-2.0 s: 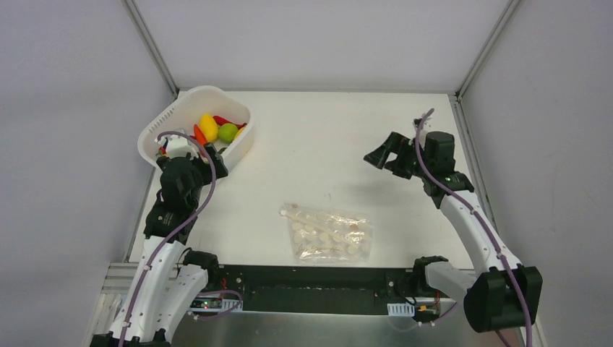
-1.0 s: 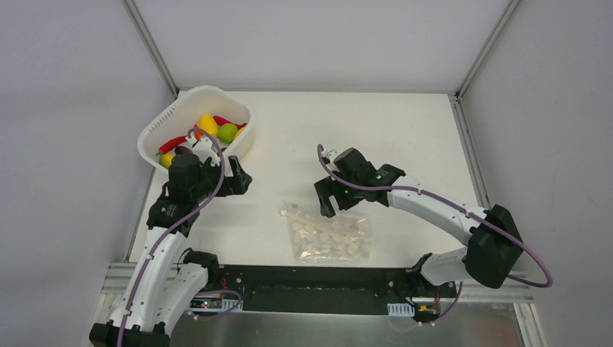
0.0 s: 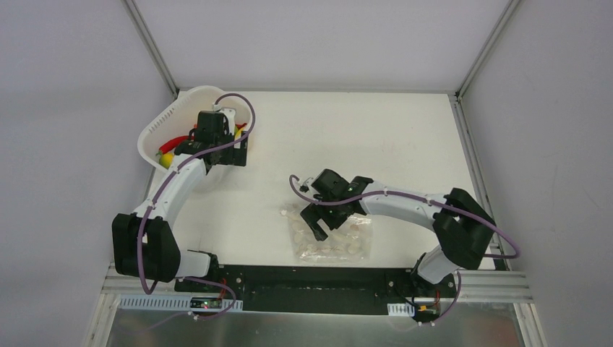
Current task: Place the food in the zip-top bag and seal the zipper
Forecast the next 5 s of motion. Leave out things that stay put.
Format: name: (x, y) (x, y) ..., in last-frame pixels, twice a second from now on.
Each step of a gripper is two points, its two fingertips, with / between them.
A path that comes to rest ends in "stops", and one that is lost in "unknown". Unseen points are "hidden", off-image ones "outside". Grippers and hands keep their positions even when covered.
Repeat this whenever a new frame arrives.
white plastic basket: (196, 130) (204, 143) (222, 159) stops
clear dotted zip-top bag: (329, 234) (332, 233) (334, 230) (323, 231) (319, 243) (321, 246) (321, 246) (319, 247) (317, 243) (318, 238) (320, 235)
yellow mango: hidden (208, 133) (219, 149) stops
yellow corn cob: (239, 135) (249, 139) (262, 148) stops
orange carrot: (200, 136) (201, 147) (219, 164) hidden (220, 165) stops
red chili pepper: (229, 122) hidden (238, 139) stops
curved red chili pepper: (172, 145) (178, 160) (198, 175) stops
robot's left gripper: (217, 154)/(244, 158) (247, 164)/(270, 168) (252, 179)/(274, 183) (263, 179)/(284, 191) (293, 195)/(305, 214) (296, 203)/(305, 219) (298, 206)/(305, 220) (300, 203)/(309, 222) (301, 198)/(311, 219) (298, 197)/(305, 209) (301, 198)/(302, 201)
robot's right gripper: (317, 238)/(335, 221) (325, 230)/(339, 212) (329, 218)/(329, 217) (326, 212)/(326, 212) (328, 221)/(328, 221) (327, 222)/(327, 222) (327, 222)/(327, 222) (325, 220)/(325, 220) (324, 214)/(324, 214) stops

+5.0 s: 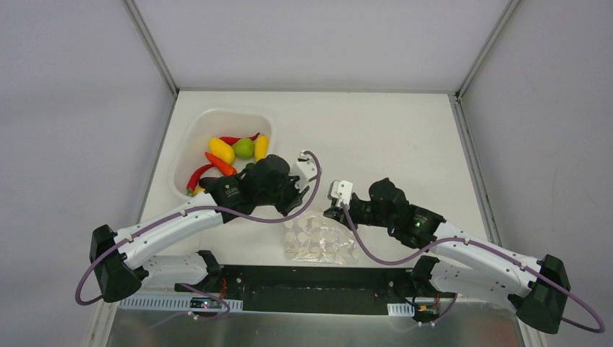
clear dotted zip-top bag: (320, 237) (321, 208) (317, 171) (323, 161) (324, 161) (323, 161) (321, 162) (322, 162) (325, 167) (324, 174) (322, 178)
robot's left gripper: (301, 199)/(303, 202) (300, 186)/(300, 186) (302, 170)/(302, 170) (311, 175)/(312, 175) (313, 174)/(313, 175) (314, 174)/(314, 174) (306, 173)/(306, 173) (307, 176)/(308, 176) stops
robot's right gripper: (323, 214)/(323, 214) (320, 197)/(337, 180) (341, 154)/(361, 159) (317, 161)/(333, 166) (316, 162)/(327, 165) (315, 164)/(321, 166) (322, 163)/(323, 163) (317, 160)/(327, 162) (316, 162)/(322, 163) stops

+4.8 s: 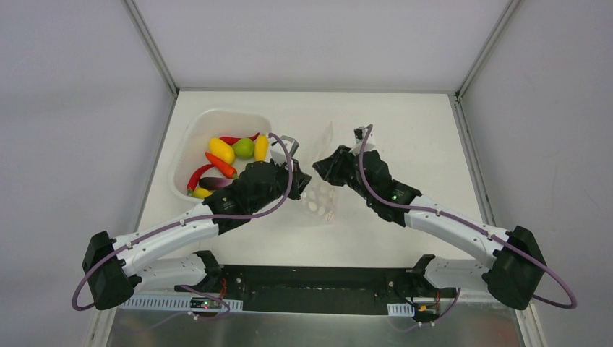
clear dotted zip-top bag: (323, 179) (321, 176) (319, 175) (321, 179) (322, 183) (323, 189) (319, 200) (326, 195) (334, 191) (340, 192) (339, 191)
robot's left gripper: (311, 176)/(312, 176) (308, 176)/(309, 176) (306, 176)/(306, 176) (311, 182)/(311, 182) (301, 177)/(306, 179) (298, 172)/(307, 176) (284, 173)/(285, 173) (283, 173)/(284, 173) (288, 175)/(303, 180) (285, 173)/(309, 184) (287, 171)/(311, 182)
robot's right gripper: (314, 164)/(318, 164) (315, 163)/(321, 164) (312, 165)/(319, 166) (321, 158)/(328, 160) (323, 161)/(323, 161) (314, 167)/(314, 167) (322, 183)/(322, 183) (331, 179)/(331, 179) (332, 176)/(332, 176) (326, 175)/(326, 175) (321, 173)/(321, 173)

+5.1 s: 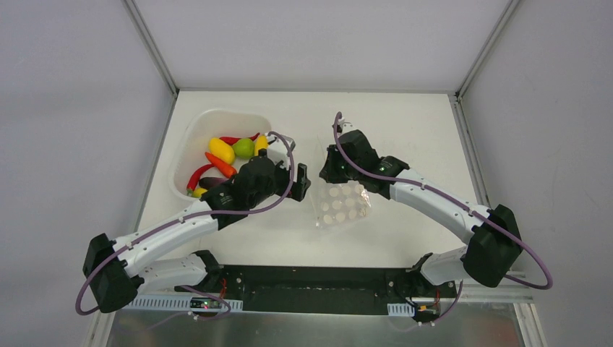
clear dotted zip-top bag: (339, 191) (339, 190) (336, 186) (333, 181) (335, 178) (340, 179) (340, 183) (342, 187) (339, 189) stops
robot's left gripper: (286, 170)/(310, 181) (306, 176)/(309, 177) (305, 170)/(306, 170) (296, 167)/(298, 167) (294, 162)/(306, 164) (295, 169)/(310, 172) (293, 171)/(310, 174) (286, 170)/(309, 174) (237, 150)/(266, 147) (210, 153)/(233, 139) (214, 157)/(232, 144)
robot's right gripper: (321, 173)/(321, 173) (322, 173)/(322, 173) (346, 167)/(346, 167) (347, 159)/(347, 159) (340, 157)/(340, 157) (330, 161)/(330, 161) (328, 165)/(328, 165) (327, 165)/(327, 165) (320, 173)/(320, 173) stops

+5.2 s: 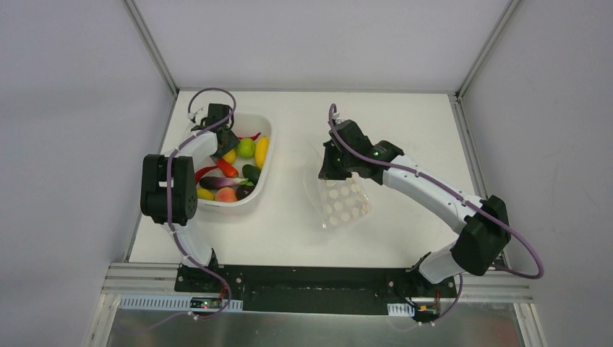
clear dotted zip-top bag: (337, 190) (339, 191) (338, 190) (336, 187) (333, 184) (330, 181) (327, 182) (325, 182) (329, 181) stops
yellow mango: (224, 151) (222, 151) (220, 148) (234, 146) (270, 150) (305, 152) (307, 157) (308, 165) (322, 177) (337, 188) (338, 189)
robot's left gripper: (221, 154)/(232, 146) (217, 151)/(228, 143) (214, 151)/(226, 144) (230, 153)/(241, 147) (283, 157)/(291, 158) (303, 157)/(311, 157) (299, 162)/(309, 162) (300, 167)/(312, 169) (295, 169)/(312, 173) (271, 156)/(297, 161) (219, 157)/(246, 147)
robot's right gripper: (321, 175)/(321, 175) (323, 175)/(323, 175) (323, 172)/(323, 172) (322, 172)/(322, 172) (312, 161)/(312, 161) (312, 162)/(312, 162) (316, 156)/(316, 156) (317, 155)/(317, 155) (318, 156)/(318, 156) (321, 161)/(321, 161) (322, 163)/(322, 163)

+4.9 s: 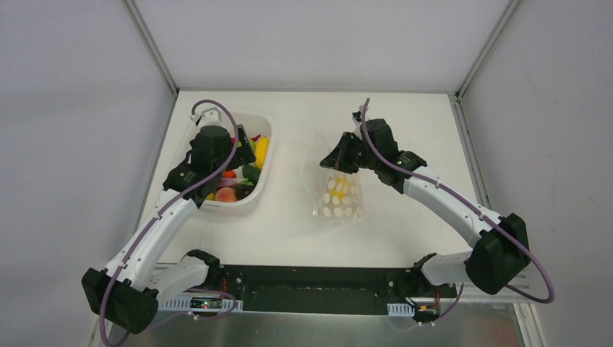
green pear: (245, 148) (245, 148) (245, 148) (245, 148) (246, 149) (244, 153) (238, 160) (246, 160) (273, 158) (300, 167) (317, 173)
robot's left gripper: (223, 156)/(251, 148) (223, 162)/(247, 148) (220, 156)/(241, 139) (231, 150)/(249, 133) (236, 153)/(252, 137) (235, 160)/(247, 148) (226, 161)/(240, 148) (234, 158)/(249, 148) (268, 155)/(283, 155) (304, 164)/(316, 170) (302, 167)/(318, 174)

